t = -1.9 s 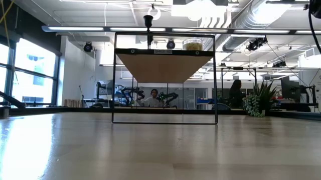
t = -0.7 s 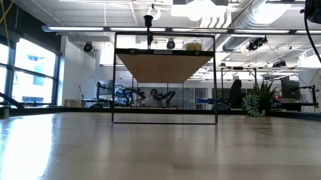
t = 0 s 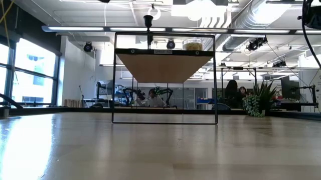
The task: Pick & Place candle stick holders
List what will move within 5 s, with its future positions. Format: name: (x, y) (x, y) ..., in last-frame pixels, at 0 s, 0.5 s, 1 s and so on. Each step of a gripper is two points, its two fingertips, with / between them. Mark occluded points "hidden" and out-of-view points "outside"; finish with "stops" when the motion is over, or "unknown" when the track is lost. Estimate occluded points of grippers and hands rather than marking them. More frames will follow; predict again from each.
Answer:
black candlestick holder: (104, 1) (117, 8) (126, 19) (134, 24) (142, 24) (146, 24) stops
robot's left gripper: outside outside (135, 10)/(135, 9) (138, 13)/(138, 13) (153, 25)/(153, 24) (155, 26)/(155, 25) (155, 26)/(154, 24) (156, 22)/(155, 19) (155, 21)/(155, 17) (156, 26)/(154, 12) (156, 25)/(152, 5)

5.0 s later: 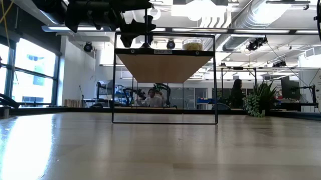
robot's left gripper: (156, 25)/(152, 5) (157, 26)/(154, 3) outside outside outside outside outside outside outside outside outside

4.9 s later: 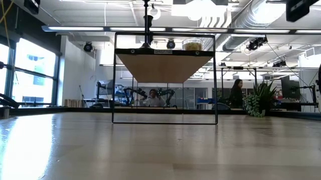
robot's left gripper: outside outside outside outside outside (68, 12)/(68, 12) (75, 32)/(75, 32) (79, 42)/(79, 42) (81, 48)/(81, 48) stops
robot's right gripper: outside outside (270, 17)/(270, 17) (257, 36)/(257, 36) (251, 42)/(251, 42) stops

